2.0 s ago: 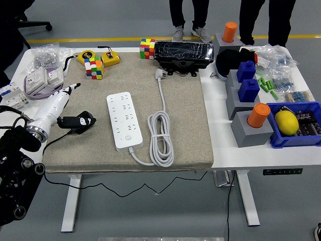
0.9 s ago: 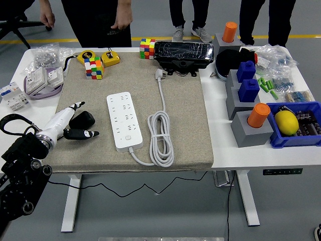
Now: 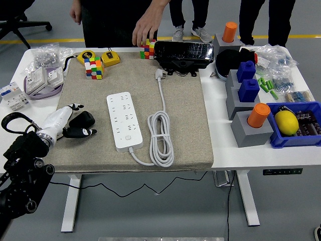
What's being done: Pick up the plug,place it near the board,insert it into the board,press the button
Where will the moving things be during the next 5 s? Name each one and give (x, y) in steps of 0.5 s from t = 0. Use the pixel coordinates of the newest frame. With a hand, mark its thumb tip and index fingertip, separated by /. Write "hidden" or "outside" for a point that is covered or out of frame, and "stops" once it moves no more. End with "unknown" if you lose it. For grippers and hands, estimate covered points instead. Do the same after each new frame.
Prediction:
black power adapter plug: (82, 123) (82, 123) (82, 123) (82, 123) (84, 123) (86, 122) (89, 119) (101, 112) (112, 114) (110, 115) (108, 115)
Rubik's cube: (147, 49) (133, 50) (132, 50) (132, 50) (132, 50) hidden (132, 50) stops
white and black robot hand: (96, 131)/(83, 106) (91, 134)/(83, 111) (87, 133)/(82, 112) (87, 132)/(82, 112) (88, 132)/(83, 113) (91, 132)/(84, 112) (94, 128)/(87, 109) (105, 123)/(100, 102) (116, 125)/(113, 103) (113, 126)/(111, 105) (111, 125)/(109, 106)
human hand on the right: (134, 44)/(139, 46) (120, 52)/(127, 55) (129, 67)/(136, 69) (129, 69)/(134, 69) (129, 67)/(133, 66) (124, 64)/(128, 63) (126, 67)/(131, 67) (126, 66)/(130, 67) (127, 67)/(131, 68) (128, 64)/(132, 68) (128, 63)/(130, 68)

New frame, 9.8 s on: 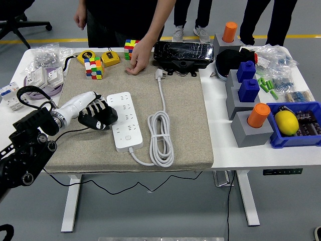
white and black robot hand: (108, 128)/(107, 107) (108, 127)/(107, 107) (107, 127)/(107, 107) (107, 127)/(108, 108) (112, 126)/(111, 106) (112, 98)/(104, 81) (87, 58)/(65, 43) (108, 95)/(85, 80) (121, 121)/(99, 107) (120, 126)/(99, 115) (123, 128)/(105, 117)
human hand on the right: (131, 68)/(127, 71) (129, 69)/(127, 72) (128, 69)/(127, 72) (121, 74)/(124, 75) (114, 83)/(118, 85) (111, 90)/(112, 97) (110, 89)/(110, 97) (109, 85)/(110, 97) stops

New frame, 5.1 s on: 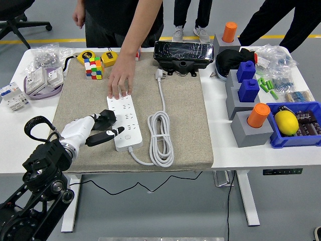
white and black robot hand: (124, 129)/(107, 118) (126, 126)/(105, 113) (131, 126)/(111, 111) (138, 124)/(118, 110) (143, 125)/(123, 111) (148, 104)/(127, 87) (144, 127)/(145, 102) (128, 148)/(138, 131) (125, 153)/(134, 135) (123, 152)/(132, 135) (122, 151)/(131, 135)

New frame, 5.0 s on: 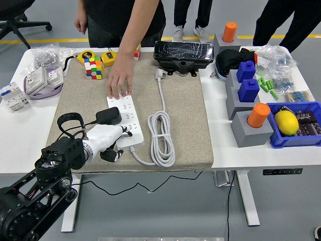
white and black robot hand: (122, 151)/(131, 135) (122, 150)/(131, 134) (121, 151)/(130, 136) (123, 146)/(133, 131) (126, 133)/(133, 119) (133, 115)/(130, 95) (138, 114)/(123, 78) (135, 121)/(127, 81) (132, 135)/(137, 101) (122, 148)/(131, 131) (122, 152)/(131, 137)

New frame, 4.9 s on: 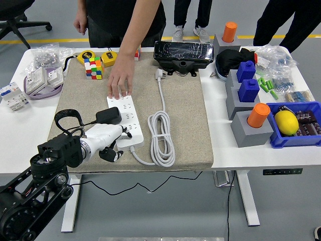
white and black robot hand: (122, 152)/(131, 137) (123, 152)/(132, 137) (123, 150)/(132, 137) (123, 149)/(131, 138) (123, 145)/(131, 131) (130, 118)/(135, 101) (129, 123)/(125, 94) (126, 126)/(118, 91) (121, 128)/(116, 98) (119, 129)/(114, 102) (119, 128)/(112, 107)

